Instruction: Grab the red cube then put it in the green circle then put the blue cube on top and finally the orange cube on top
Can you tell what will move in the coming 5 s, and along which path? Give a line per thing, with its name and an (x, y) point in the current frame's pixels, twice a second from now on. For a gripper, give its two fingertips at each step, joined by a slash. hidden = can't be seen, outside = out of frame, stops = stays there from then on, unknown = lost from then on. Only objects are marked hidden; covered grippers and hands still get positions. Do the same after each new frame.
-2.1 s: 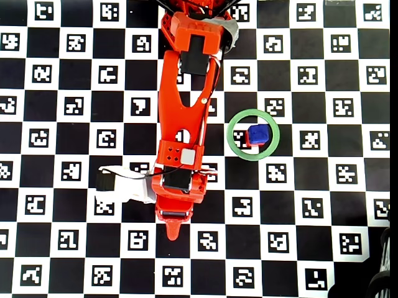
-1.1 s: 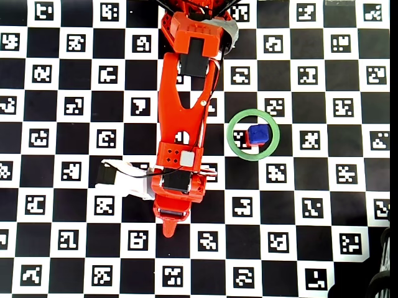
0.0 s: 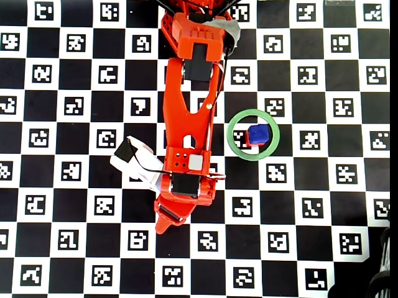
red robot gripper: (159, 233)/(182, 192) (151, 231)/(177, 193) (147, 232)/(175, 194) (157, 219)/(175, 194) (166, 205)/(175, 191) (176, 195)/(186, 179) (201, 180)/(209, 162) (229, 165)/(234, 146) (259, 150)/(259, 130) (274, 142)/(273, 122) (272, 142)/(271, 123)

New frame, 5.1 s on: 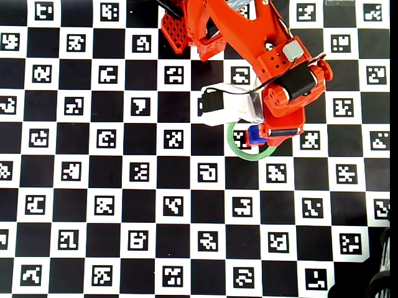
red robot gripper: (272, 142)/(271, 123) (268, 144)/(267, 125) (266, 144)/(264, 125) (264, 144)/(262, 124) (263, 144)/(261, 124) (264, 149)/(261, 124) (264, 156)/(261, 124) (264, 160)/(261, 123) (264, 158)/(260, 118) (258, 148)/(252, 113) (230, 121)/(224, 111)

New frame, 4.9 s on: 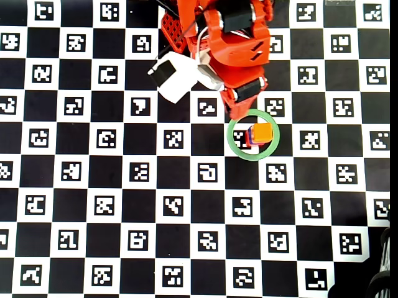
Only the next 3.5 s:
red robot gripper: (235, 119)/(229, 108) (211, 127)/(206, 124) (200, 131)/(194, 130) (196, 123)/(191, 122) (196, 117)/(191, 116) (196, 112)/(192, 111) (197, 108)/(192, 107) (197, 108)/(192, 107)

